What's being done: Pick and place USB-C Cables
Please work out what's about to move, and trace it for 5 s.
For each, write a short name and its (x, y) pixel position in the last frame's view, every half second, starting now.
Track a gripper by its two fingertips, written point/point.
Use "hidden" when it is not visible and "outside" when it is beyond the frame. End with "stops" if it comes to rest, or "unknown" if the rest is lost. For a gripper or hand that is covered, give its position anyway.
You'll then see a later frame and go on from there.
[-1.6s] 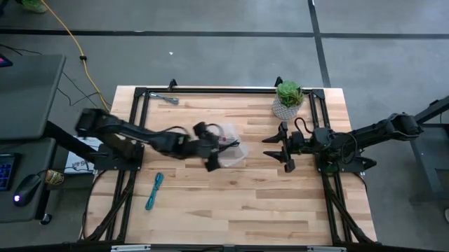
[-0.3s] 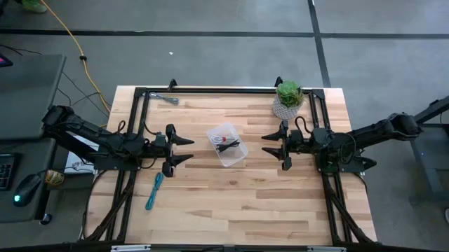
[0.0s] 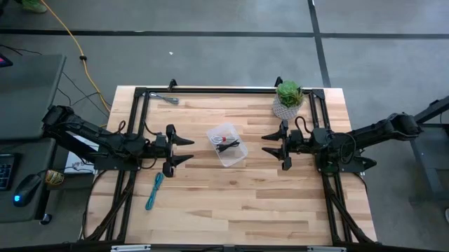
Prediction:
teal coiled cable: (154, 191) (154, 191) (154, 191) hidden hidden hidden hidden (173, 183) (202, 159) (215, 151) (213, 150)
robot's left gripper: (194, 143)/(194, 155) (195, 149)/(195, 158) (161, 166)/(168, 174) (150, 181)/(157, 188) (152, 186)/(159, 193) (153, 187)/(160, 194) (158, 191)/(159, 192) (173, 182)/(173, 183) (202, 152)/(202, 152) (217, 151)/(217, 152) (214, 149)/(214, 149)

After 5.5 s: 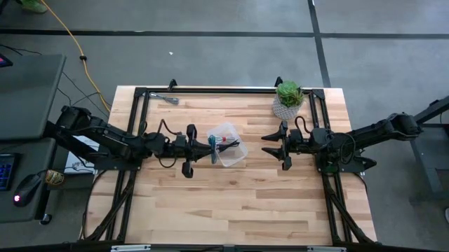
teal coiled cable: (213, 150) (225, 150) (241, 149) (235, 149) (231, 150) (230, 149) (227, 148) (224, 149) stops
robot's left gripper: (214, 149)/(214, 150) (218, 152)/(218, 153) (242, 150)/(242, 150) (235, 149)/(235, 149) (230, 151)/(230, 151) (232, 148)/(232, 148) (228, 148)/(228, 148) (225, 146)/(226, 147) (225, 147)/(226, 148) (227, 149)/(228, 150) (227, 151)/(228, 152)

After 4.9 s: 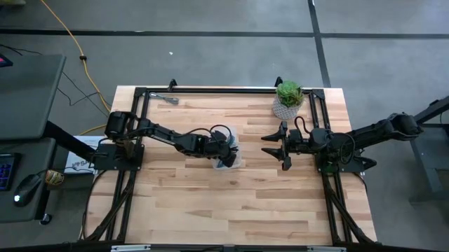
robot's left gripper: (227, 151)/(228, 152) (228, 152)/(230, 154) (225, 149)/(230, 154) (221, 138)/(226, 144) (208, 134)/(212, 142) (193, 110)/(198, 117) (171, 95)/(177, 98) (177, 100)/(183, 101) (174, 99)/(180, 100) (181, 101)/(186, 101) (185, 118)/(189, 120)

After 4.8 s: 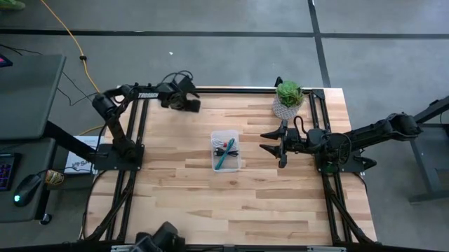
gray coiled cable: hidden hidden (176, 142) (178, 152) (177, 151) (176, 152) (176, 153) (176, 154) (177, 154) (186, 142) (197, 126)
robot's left gripper: (184, 109)/(188, 110) (184, 131)/(188, 134) (178, 161)/(180, 166) (176, 166)/(178, 172) (170, 150)/(175, 155) (175, 151)/(181, 155) (175, 152)/(181, 156) (176, 154)/(180, 156) (177, 155)/(178, 155) (184, 149)/(184, 149) (199, 125)/(199, 125)

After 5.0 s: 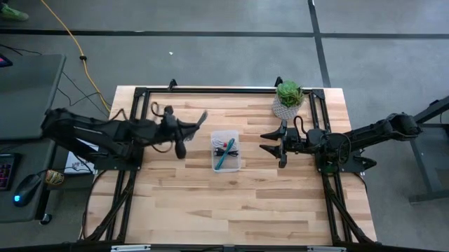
gray coiled cable: (197, 126) (199, 132) (194, 139) (194, 139) (197, 138) (205, 139) (213, 141) (222, 144) (227, 146) stops
robot's left gripper: (199, 125)/(199, 125) (202, 131)/(202, 131) (197, 139)/(197, 139) (197, 139)/(197, 139) (197, 139)/(197, 139) (216, 140)/(216, 140) (223, 133)/(223, 133) (226, 144)/(226, 144) (228, 151)/(228, 151) stops

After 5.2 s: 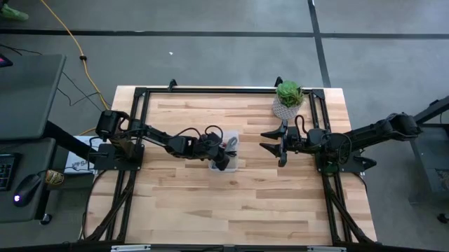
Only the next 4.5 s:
robot's left gripper: (225, 150)/(227, 152) (225, 149)/(229, 154) (218, 134)/(219, 142) (205, 153)/(205, 162) (191, 140)/(190, 149) (190, 136)/(191, 144) (176, 134)/(176, 134) (174, 138)/(174, 138) (175, 134)/(175, 134) (175, 133)/(175, 133)
robot's right gripper: (260, 144)/(260, 135) (260, 144)/(260, 135) (259, 144)/(260, 136) (259, 144)/(260, 136) (259, 144)/(260, 136) (259, 144)/(260, 136) (259, 144)/(260, 136) (259, 144)/(260, 136) (260, 145)/(261, 137) (277, 138)/(277, 137)

